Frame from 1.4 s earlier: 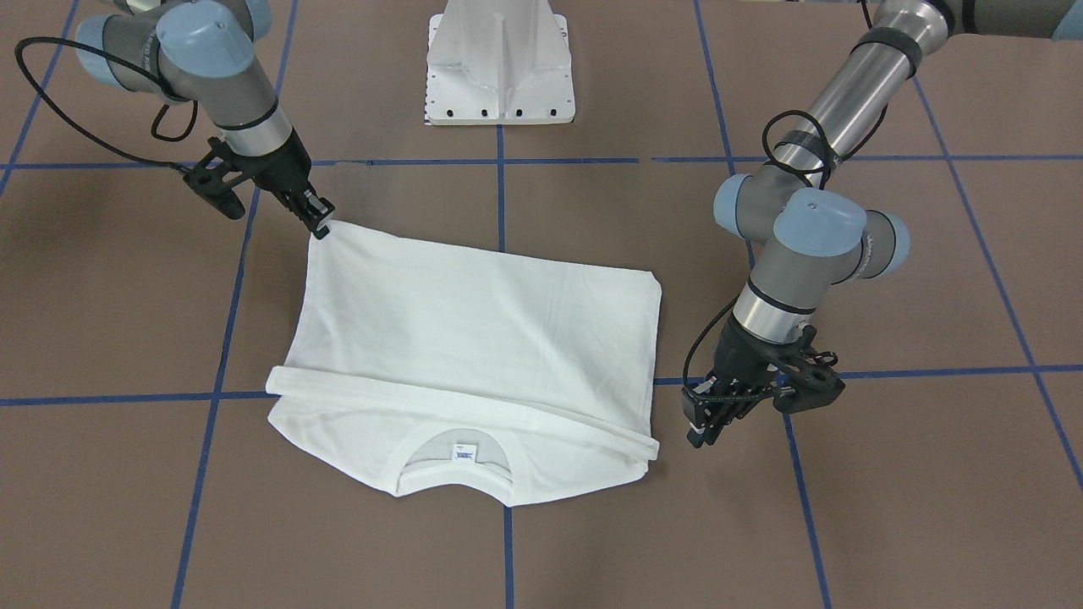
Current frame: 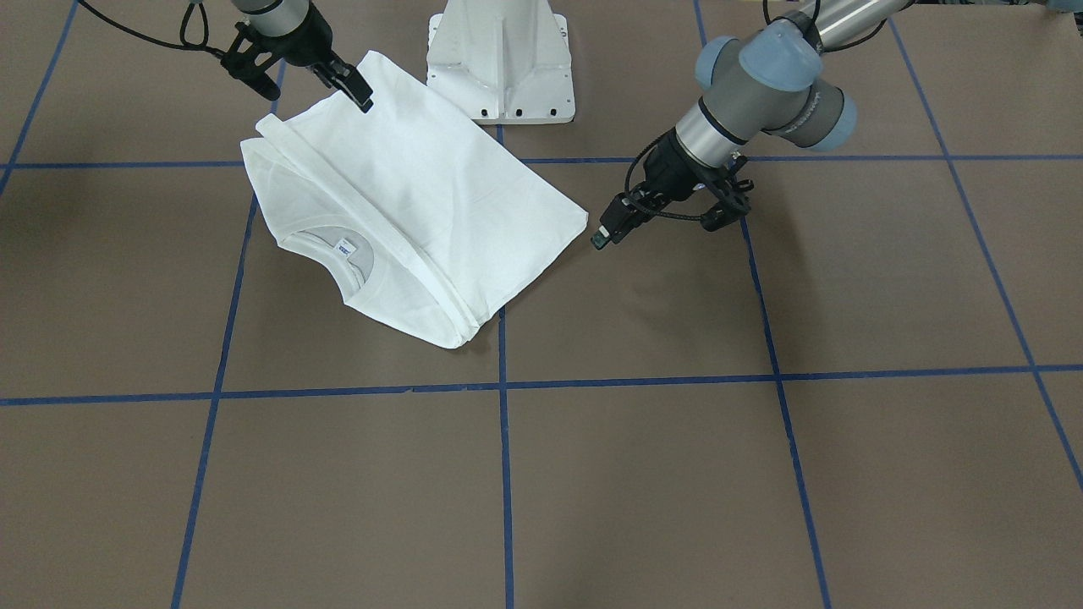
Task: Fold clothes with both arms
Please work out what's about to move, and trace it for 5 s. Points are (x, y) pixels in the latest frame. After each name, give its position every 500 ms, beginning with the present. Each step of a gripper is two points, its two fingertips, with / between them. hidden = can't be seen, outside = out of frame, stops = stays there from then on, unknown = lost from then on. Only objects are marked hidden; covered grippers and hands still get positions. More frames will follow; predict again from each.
white T-shirt: (404, 201) (404, 201) (404, 201) (405, 202) (406, 203) (417, 210) (455, 255) (503, 324) (520, 351) stops
robot's left gripper: (610, 243)/(596, 248) (589, 220)/(571, 230) (587, 213)/(570, 223) (586, 202)/(569, 212) (585, 213)/(577, 218) (591, 234)/(591, 234) (624, 288)/(624, 288) (654, 428)/(654, 429) (657, 494)/(656, 495) (682, 469)/(668, 476) (722, 437)/(707, 442)
robot's right gripper: (366, 111)/(335, 90) (335, 196)/(302, 168) (341, 210)/(308, 182) (341, 211)/(309, 182) (341, 210)/(309, 182) (341, 209)/(309, 181) (342, 209)/(309, 181) (365, 210)/(331, 184) (418, 217)/(381, 196) (442, 212)/(395, 198) (475, 197)/(419, 194)

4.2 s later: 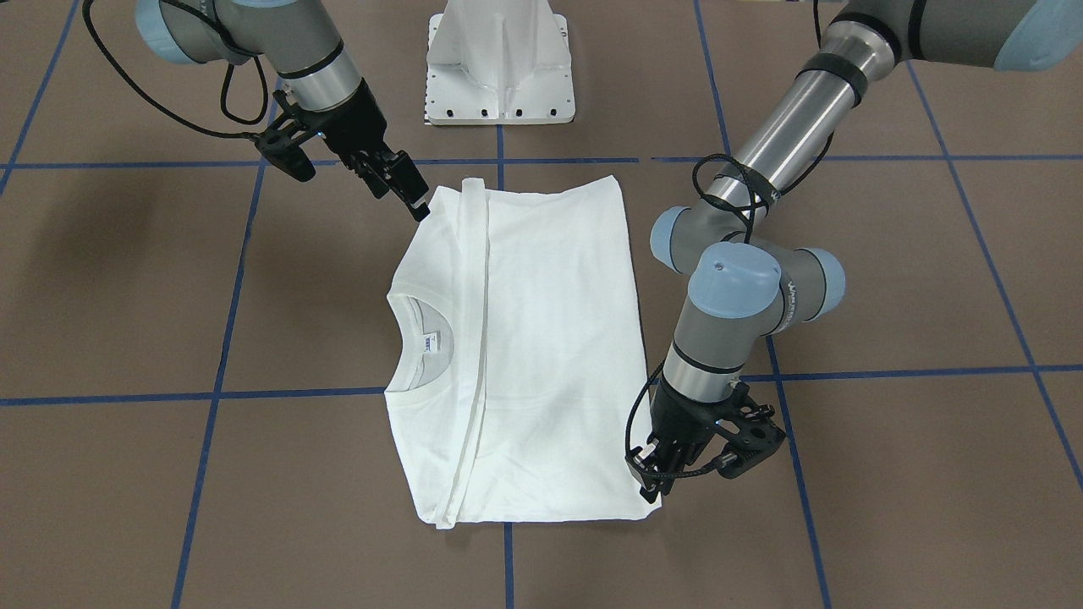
robot's left gripper: (656, 494)/(651, 496) (701, 454)/(687, 460) (723, 434)/(709, 439) (725, 422)/(710, 427) (722, 417)/(707, 422) (722, 416)/(706, 421) (726, 408)/(711, 412) (725, 400)/(709, 405) stops
robot's right gripper: (424, 218)/(386, 198) (450, 205)/(399, 196) (488, 197)/(431, 196) (509, 203)/(456, 205) (495, 198)/(446, 199) (485, 197)/(438, 198) (452, 195)/(403, 196) (403, 179)/(350, 180) (436, 182)/(380, 176) (466, 192)/(422, 173) (464, 206)/(432, 180)

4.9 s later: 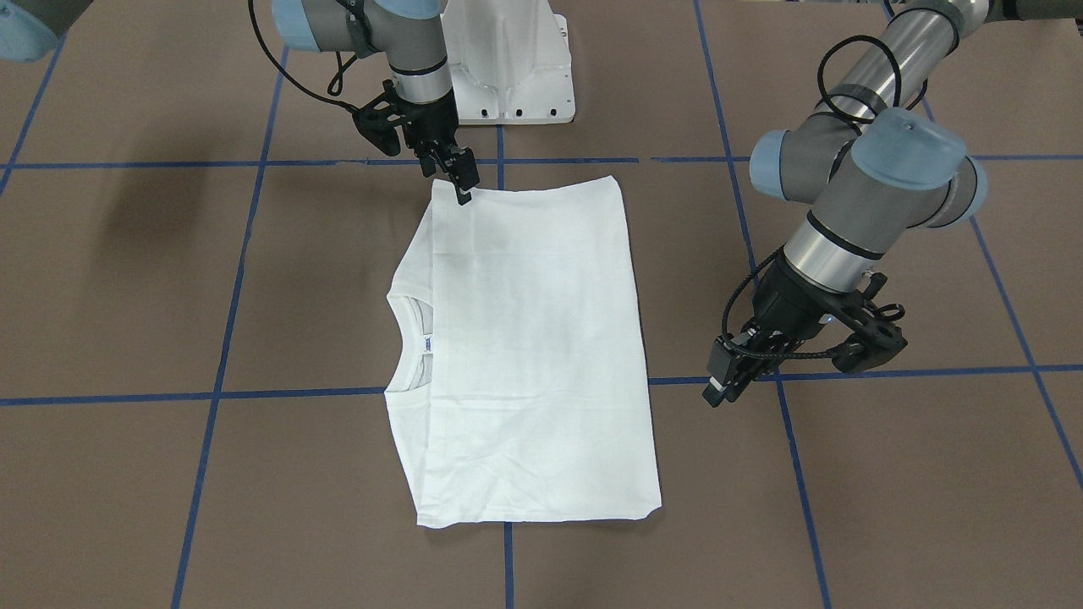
white T-shirt: (523, 357) (523, 357) (523, 357) (523, 357) (523, 357) (523, 357) (523, 356) (522, 354) (515, 342) stops
robot's left gripper: (725, 398)/(709, 403) (726, 398)/(710, 402) (726, 398)/(710, 402) (727, 398)/(710, 402) (728, 398)/(711, 402) (728, 398)/(711, 402) (727, 397)/(710, 402) (722, 369)/(707, 373) (663, 260)/(649, 263) (619, 204)/(602, 210) (606, 178)/(583, 189)
robot's right gripper: (464, 204)/(431, 178) (462, 210)/(432, 183) (462, 209)/(433, 184) (460, 207)/(436, 186) (459, 205)/(440, 187) (451, 199)/(450, 198) (451, 198)/(450, 197) (443, 189)/(442, 188) (434, 177)/(433, 176) stops

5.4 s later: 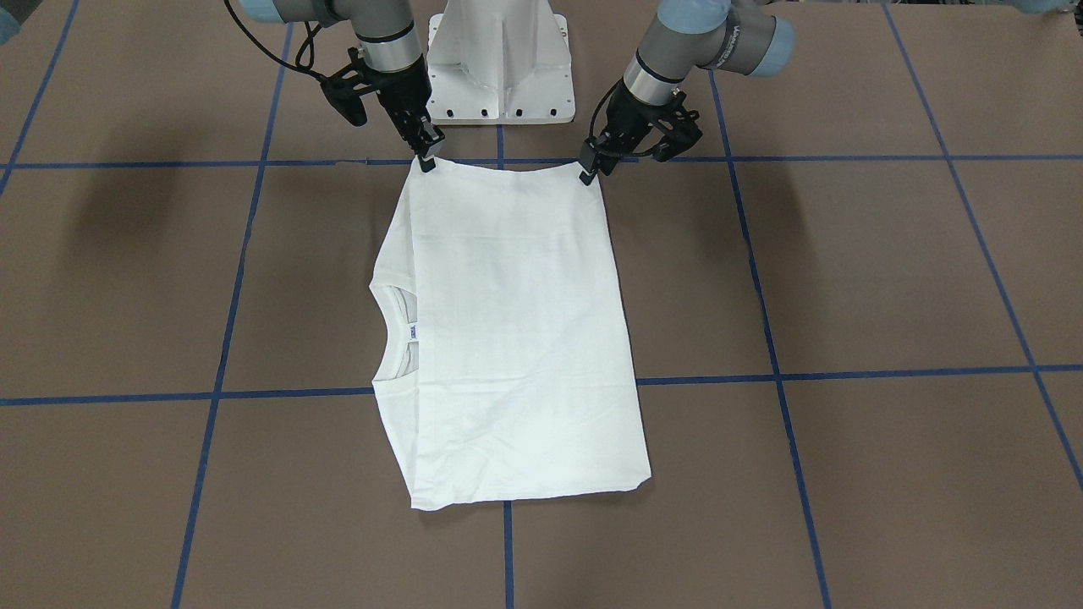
white T-shirt: (509, 337) (509, 337) (509, 337) (509, 331) (507, 292) (506, 276) (507, 294) (508, 309) (510, 320) (512, 332) (513, 337)
robot's left gripper: (602, 174)/(583, 183) (598, 167)/(579, 176) (593, 165)/(579, 172) (584, 165)/(583, 166) (577, 125)/(576, 125) (569, 73)/(569, 73) (580, 136)/(579, 136) (614, 253)/(613, 253) (633, 323)/(632, 323) (643, 362)/(641, 362) (693, 394)/(677, 397)
robot's right gripper: (428, 171)/(427, 170) (428, 171)/(427, 170) (428, 171)/(427, 170) (428, 171)/(427, 170) (431, 151)/(430, 150) (420, 110)/(419, 109) (419, 166)/(418, 166) (419, 271)/(418, 270) (442, 358)/(440, 356) (444, 385)/(428, 374) (376, 444)/(324, 414)

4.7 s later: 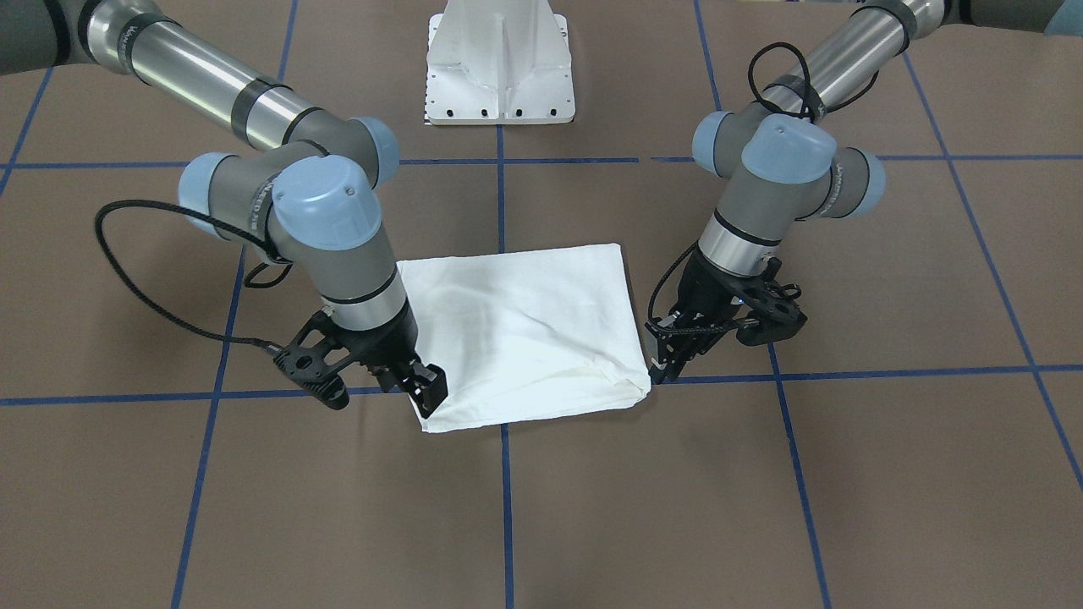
robot's left gripper: (664, 378)/(655, 380) (719, 403)/(702, 406) (857, 401)/(836, 398) (1075, 374)/(1048, 365) outside outside outside outside outside outside outside
robot's right gripper: (425, 412)/(392, 392) (321, 453)/(263, 424) (124, 409)/(51, 405) outside outside outside outside outside outside outside outside

